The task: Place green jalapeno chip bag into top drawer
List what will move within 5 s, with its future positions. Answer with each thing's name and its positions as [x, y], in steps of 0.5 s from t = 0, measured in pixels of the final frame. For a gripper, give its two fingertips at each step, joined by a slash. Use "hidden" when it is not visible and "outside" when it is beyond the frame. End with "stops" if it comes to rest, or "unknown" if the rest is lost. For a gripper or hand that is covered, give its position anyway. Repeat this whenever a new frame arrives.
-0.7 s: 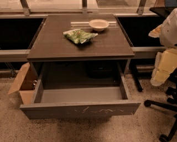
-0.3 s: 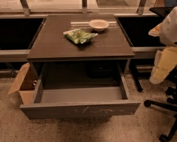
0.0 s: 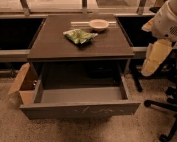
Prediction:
green jalapeno chip bag: [80, 36] [80, 36] [80, 36] [80, 36] [80, 36] [80, 36] [80, 36] [80, 36] [78, 36] [75, 35] [72, 33]
robot gripper with yellow fingers: [145, 74]/[142, 29] [127, 63]/[127, 23] [111, 53]/[114, 19] [97, 44]/[101, 16] [81, 40]/[87, 21] [74, 43]/[80, 26] [72, 44]/[79, 29] [73, 45]/[80, 31] [75, 43]/[79, 33] [75, 39]/[76, 34] [72, 33]/[73, 29]

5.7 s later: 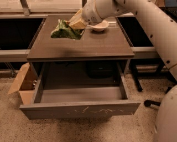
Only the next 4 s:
green jalapeno chip bag: [68, 31] [66, 37] [64, 43] [71, 59] [80, 74] [81, 74] [90, 77] [99, 82] [105, 85]
robot gripper with yellow fingers: [69, 25]/[68, 22] [67, 31]/[66, 28] [66, 37]/[64, 34] [72, 52]/[71, 49] [82, 69]/[81, 66] [83, 70]/[82, 67] [91, 72]/[90, 70] [99, 78]/[99, 75] [106, 81]/[105, 78]

